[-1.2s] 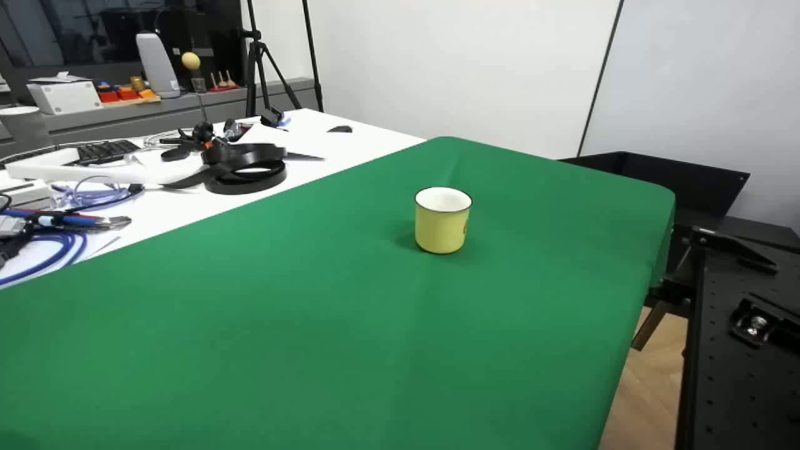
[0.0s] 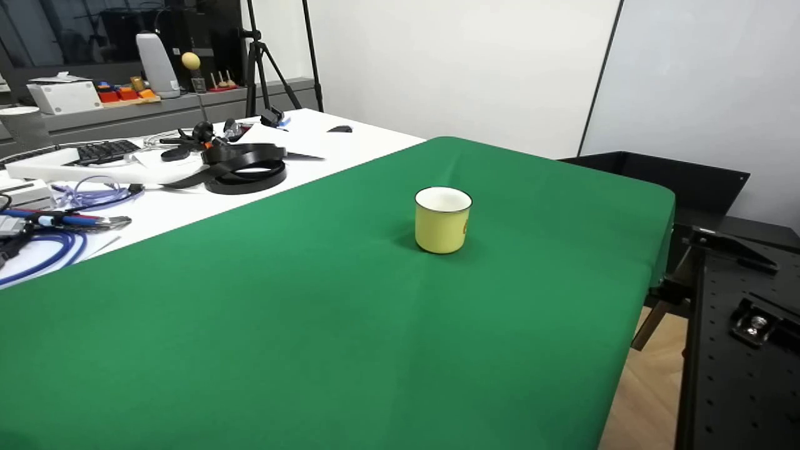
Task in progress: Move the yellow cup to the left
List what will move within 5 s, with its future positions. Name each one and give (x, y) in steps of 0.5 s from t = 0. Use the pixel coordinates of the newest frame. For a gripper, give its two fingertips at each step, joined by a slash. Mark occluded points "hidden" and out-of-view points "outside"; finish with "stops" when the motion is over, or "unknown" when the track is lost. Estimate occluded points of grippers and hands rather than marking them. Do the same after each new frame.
black robot gripper: outside (455, 5)/(515, 15) (451, 24)/(511, 30) (441, 79)/(492, 74) (419, 139)/(464, 123) (403, 158)/(447, 140) (403, 179)/(447, 163) (411, 207)/(452, 192) (424, 222)/(442, 211) (430, 220)/(438, 215) (422, 229)/(428, 224)

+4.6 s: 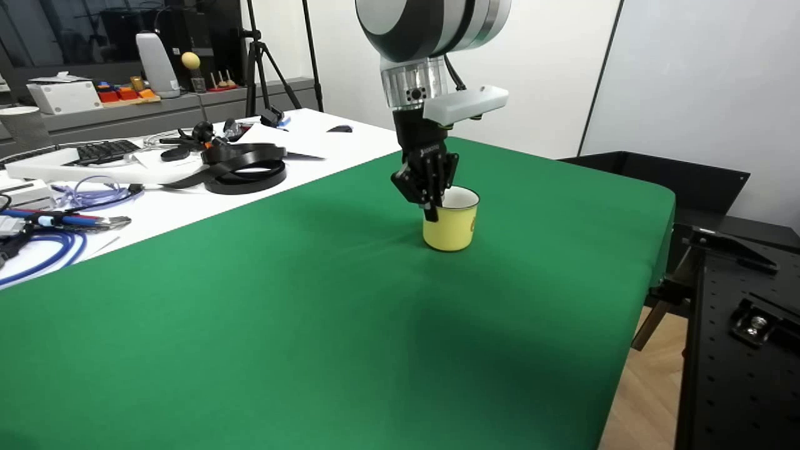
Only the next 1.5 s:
yellow cup: (450, 219) (436, 225) (412, 230) (409, 235)
black robot gripper: (431, 220)/(438, 216) (418, 230)/(425, 225) (394, 235)/(400, 230) (388, 243)/(405, 231)

